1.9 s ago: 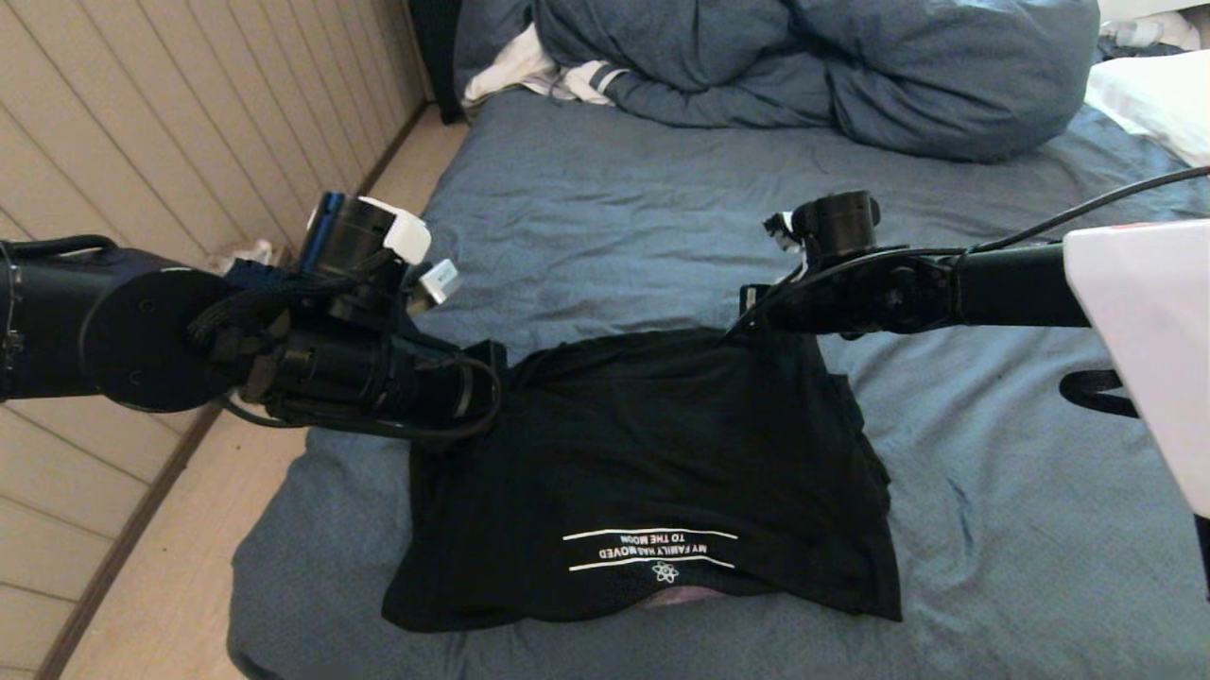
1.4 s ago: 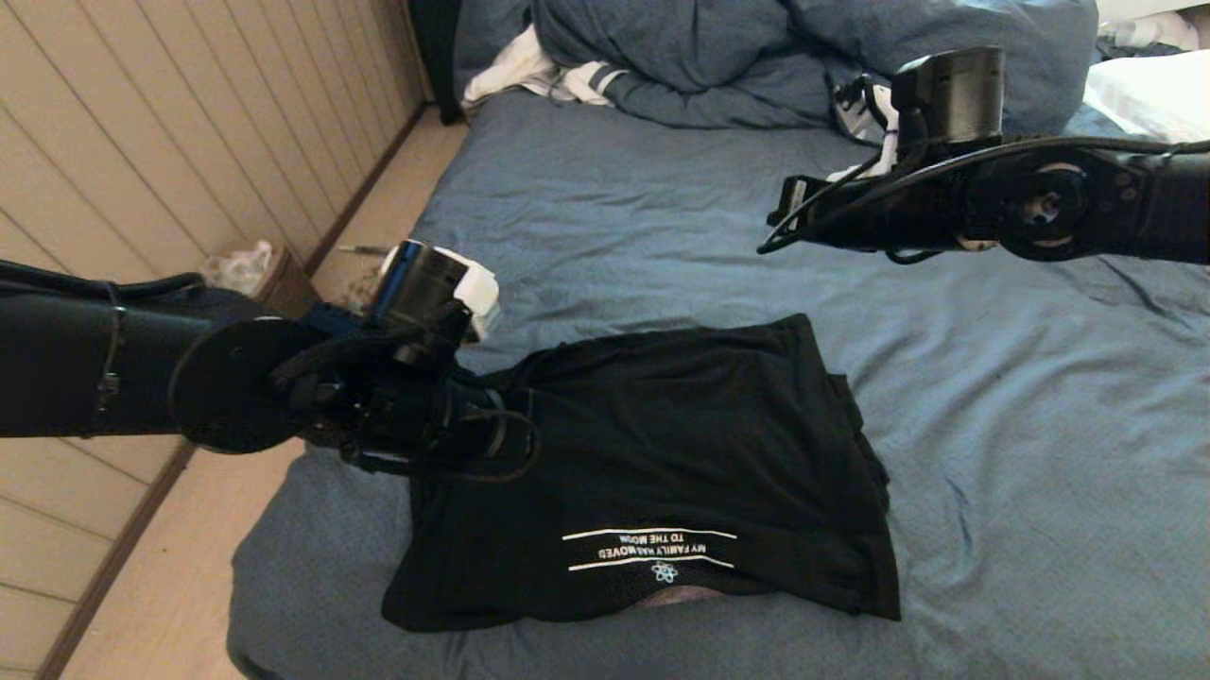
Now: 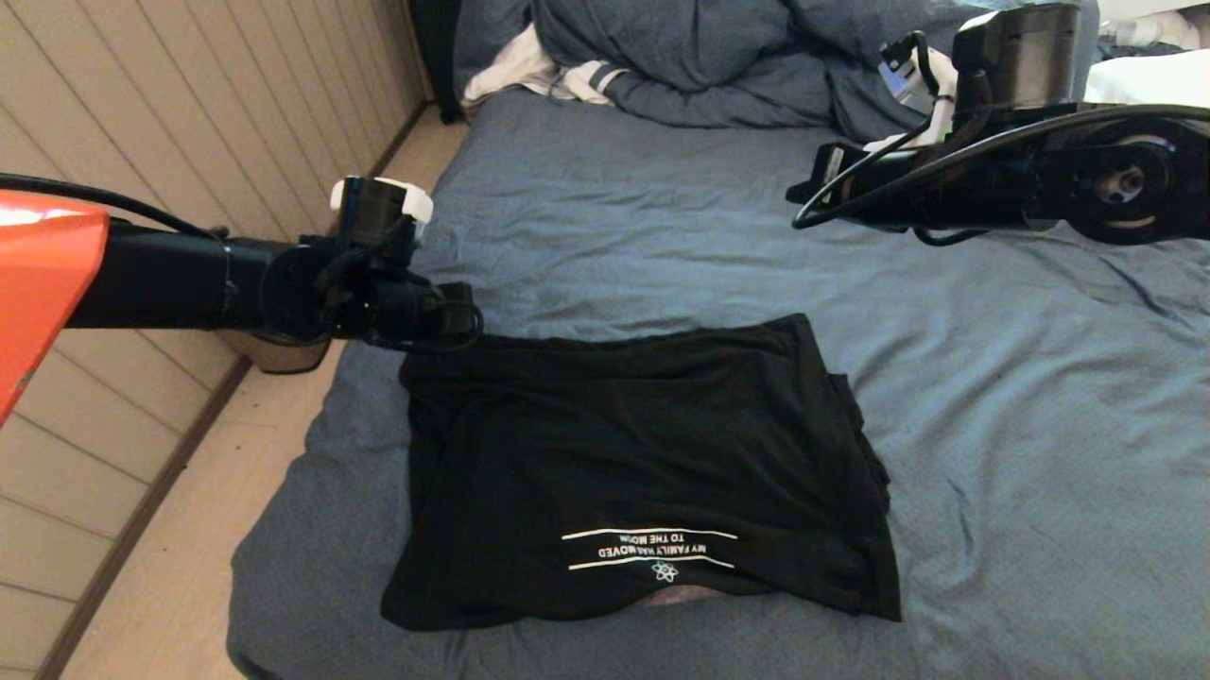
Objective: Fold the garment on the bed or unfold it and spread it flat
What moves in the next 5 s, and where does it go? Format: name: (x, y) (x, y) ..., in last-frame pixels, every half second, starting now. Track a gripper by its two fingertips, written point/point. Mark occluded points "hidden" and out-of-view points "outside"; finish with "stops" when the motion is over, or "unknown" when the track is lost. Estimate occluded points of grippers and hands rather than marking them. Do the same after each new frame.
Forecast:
black printed T-shirt: (641, 472) (641, 472) (641, 472) (641, 472) (641, 472) (641, 472) (641, 472) (644, 472) (671, 470) (750, 470) (784, 468)
robot's left gripper: (450, 317)/(451, 317) (415, 296)/(416, 296) (369, 391)/(370, 391) (382, 406)/(383, 405) (390, 421)/(391, 421) (390, 426)/(391, 425) (390, 424)/(391, 424) (388, 430)/(390, 429) (388, 438)/(389, 437) stops
robot's right gripper: (786, 189)/(788, 190) (799, 230)/(802, 230) (829, 340)/(854, 344) (809, 404)/(858, 409) (794, 441)/(854, 445) (775, 463)/(836, 463) (771, 467)/(806, 466) (779, 458)/(784, 457) (835, 440)/(840, 441) (919, 431)/(923, 432) (985, 401)/(990, 401)

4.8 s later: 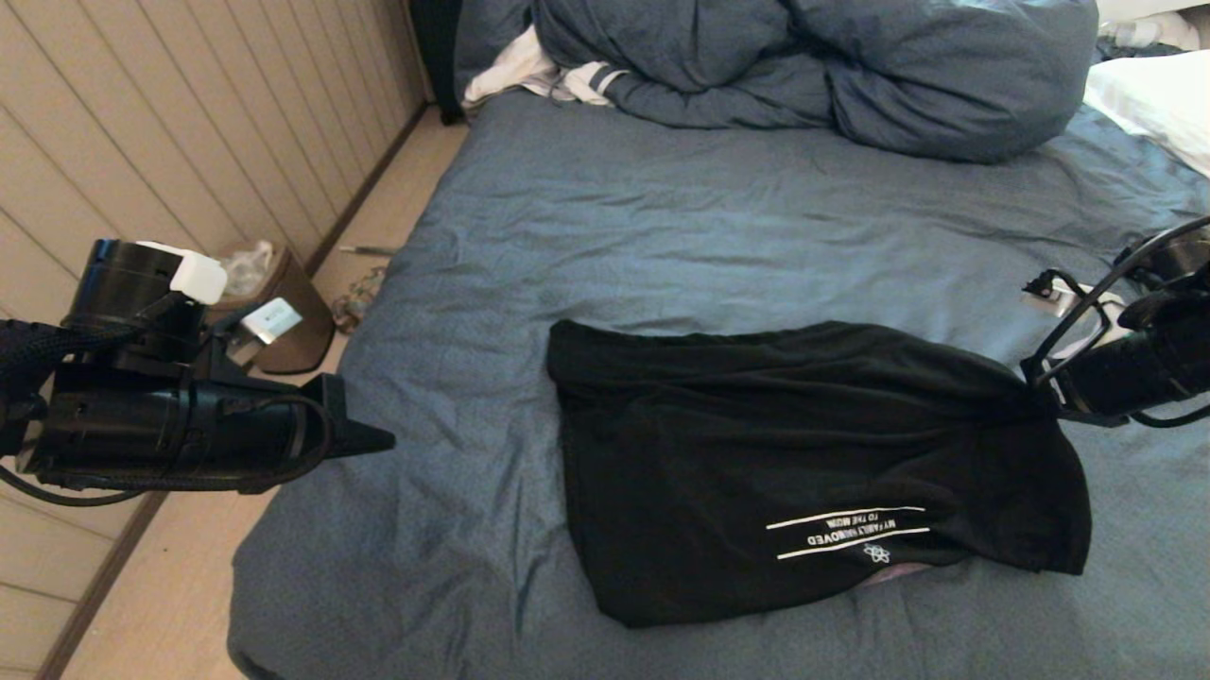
black printed T-shirt: (804, 468) (754, 466) (705, 466) (682, 473) stops
robot's right gripper: (974, 420)/(978, 421) (906, 380)/(911, 380) (708, 395)/(713, 393) (624, 435)/(629, 432) (596, 450)/(603, 446) (575, 450)/(619, 421) (641, 398)/(687, 375) (745, 427)/(747, 426) (714, 458)/(716, 457) (619, 530)/(620, 528) (579, 548)/(581, 545)

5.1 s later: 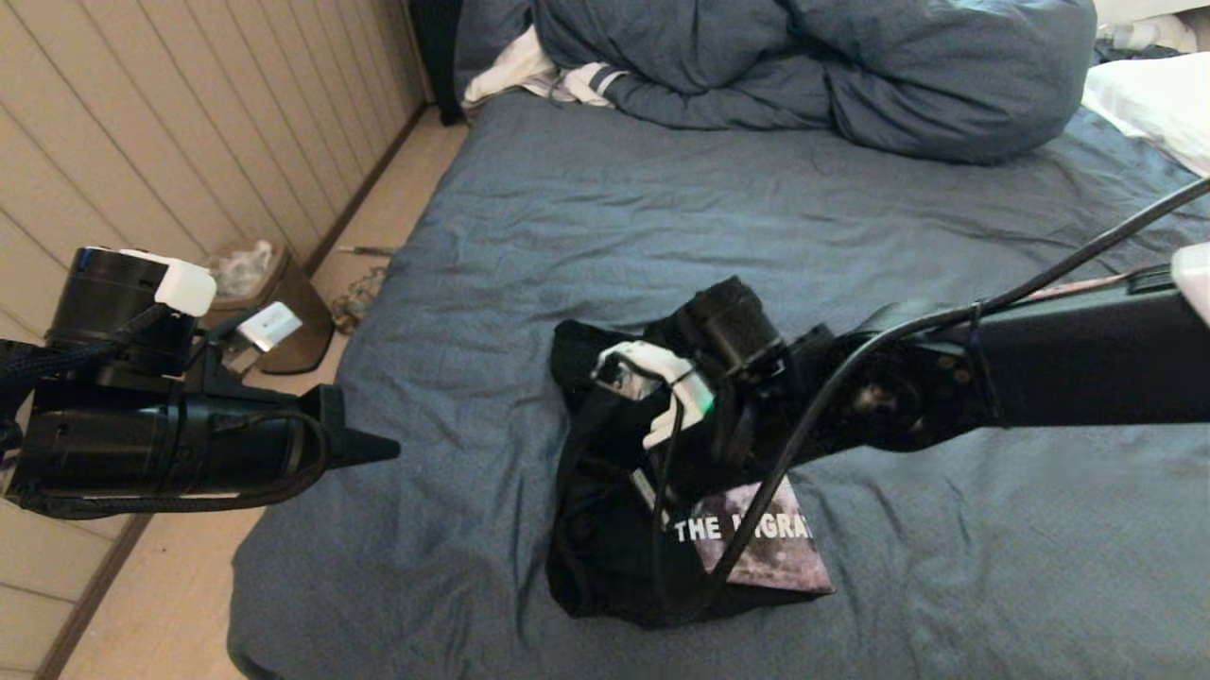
robot's left gripper: (394, 450)/(395, 450) (395, 452)/(396, 451) (403, 458)/(404, 458) (407, 461)/(408, 461) (410, 464)/(411, 463) (410, 464)/(412, 464) (411, 465)/(412, 464) (412, 465)/(413, 464) (417, 466)/(418, 466) (420, 467)/(421, 467) (364, 419)/(365, 419)
robot's right gripper: (601, 503)/(603, 501) (681, 420)/(683, 418) (691, 399)/(693, 398) (624, 366)/(626, 365) (569, 327)/(572, 326) (592, 296)/(595, 295) (652, 377)/(654, 376) (626, 406)/(629, 404) (546, 387)/(548, 386) (495, 372)/(497, 371) (581, 293)/(583, 292)

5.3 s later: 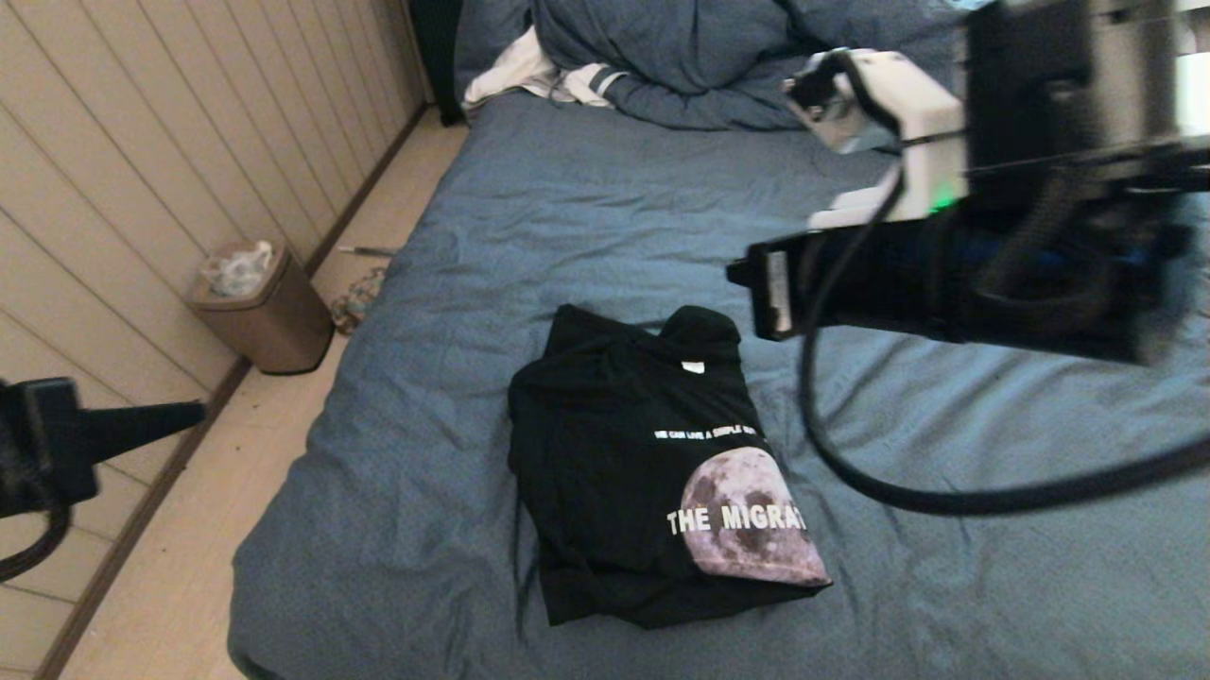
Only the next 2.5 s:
robot's left gripper: (194, 407)/(196, 407) outside outside outside outside outside
robot's right gripper: (728, 267)/(732, 266) outside outside outside outside outside

